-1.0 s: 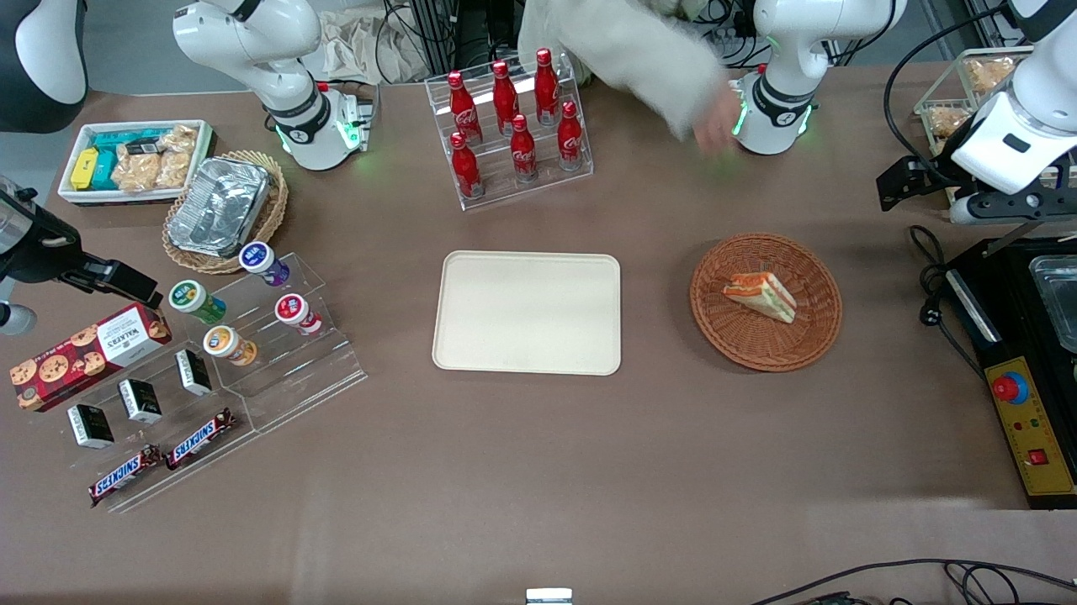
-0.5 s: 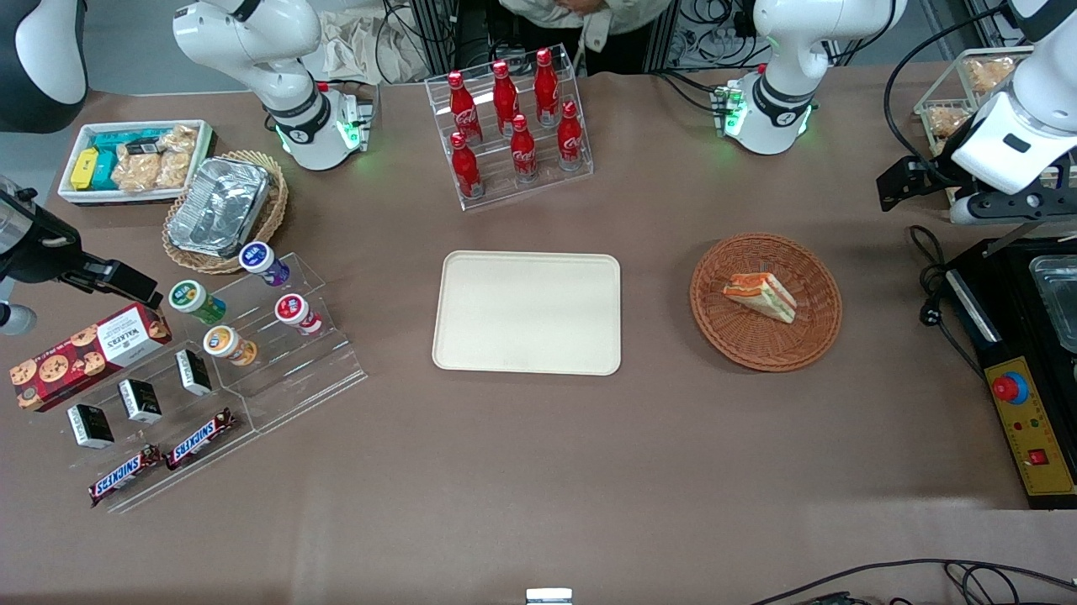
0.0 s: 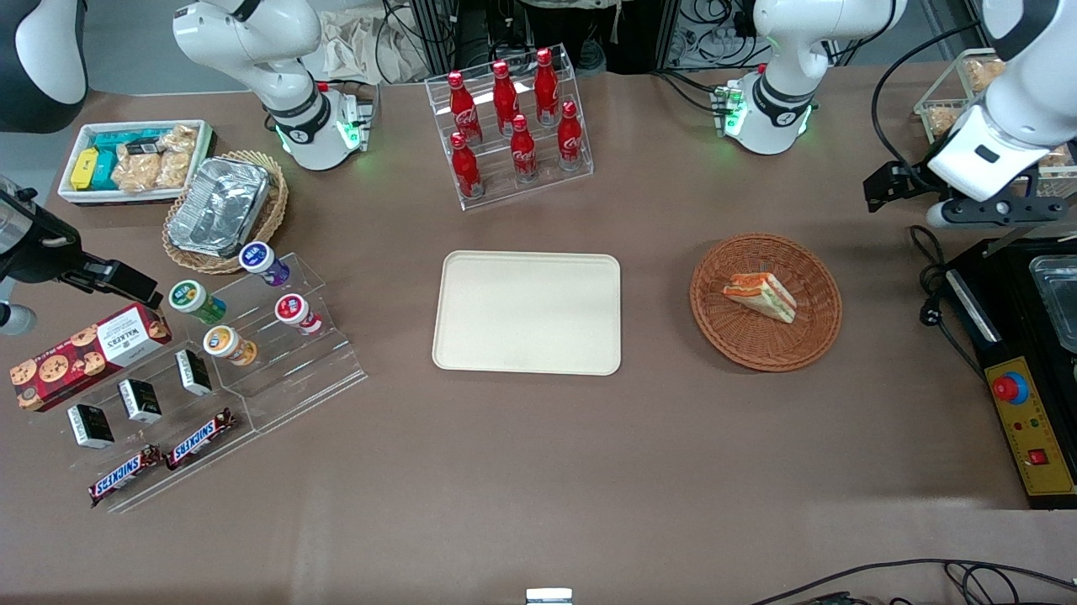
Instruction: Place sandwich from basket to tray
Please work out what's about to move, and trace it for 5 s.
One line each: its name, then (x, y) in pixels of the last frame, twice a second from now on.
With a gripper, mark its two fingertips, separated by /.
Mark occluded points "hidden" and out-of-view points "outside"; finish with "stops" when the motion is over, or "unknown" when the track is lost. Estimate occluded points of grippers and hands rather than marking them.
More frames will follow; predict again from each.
wrapped triangular sandwich: (761, 296) (761, 296) (761, 296) (761, 296) (761, 296) (761, 296) (761, 297) (761, 300) (776, 293) (811, 270) (795, 263)
gripper: (871, 206)/(935, 204) (850, 205)/(909, 198) (828, 247)/(870, 220) (799, 287)/(823, 250) (784, 303)/(803, 265) (767, 311)/(784, 275) (754, 310)/(772, 275) (757, 305)/(765, 288) (773, 297)/(778, 287) (810, 270)/(815, 262) (797, 251)/(805, 245)

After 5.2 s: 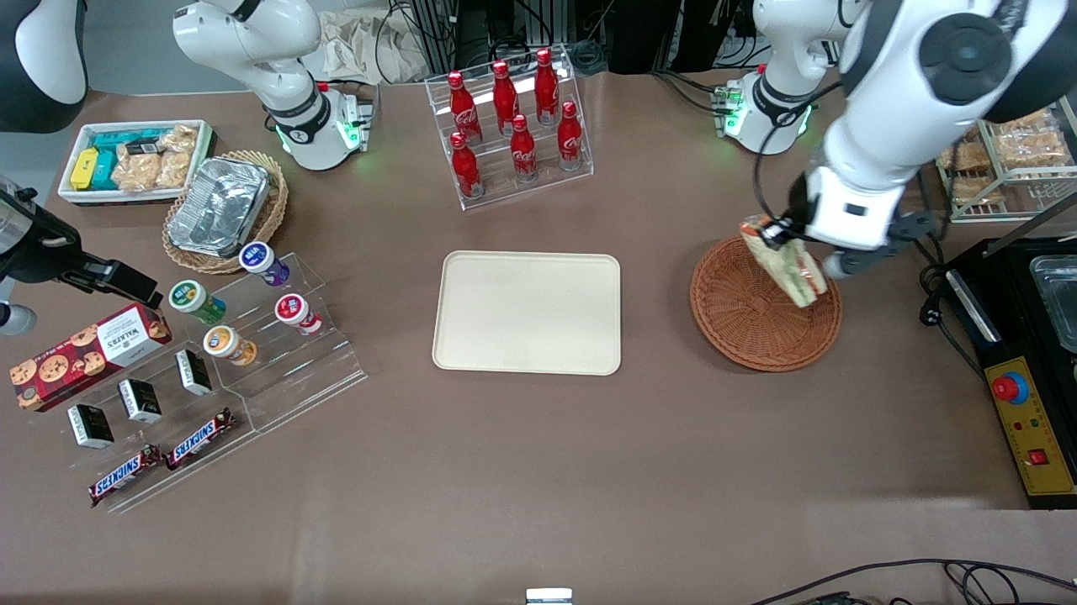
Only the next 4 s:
wrapped triangular sandwich: (784, 262) (722, 268) (664, 296) (606, 327) (589, 331) stops
gripper: (773, 246)/(782, 241) (706, 238)/(716, 235) (627, 276)/(636, 276) (592, 301)/(600, 302) (583, 303)/(590, 304) (591, 311)/(625, 313) (674, 298)/(727, 288) (791, 267)/(850, 255) (858, 200)/(926, 190)

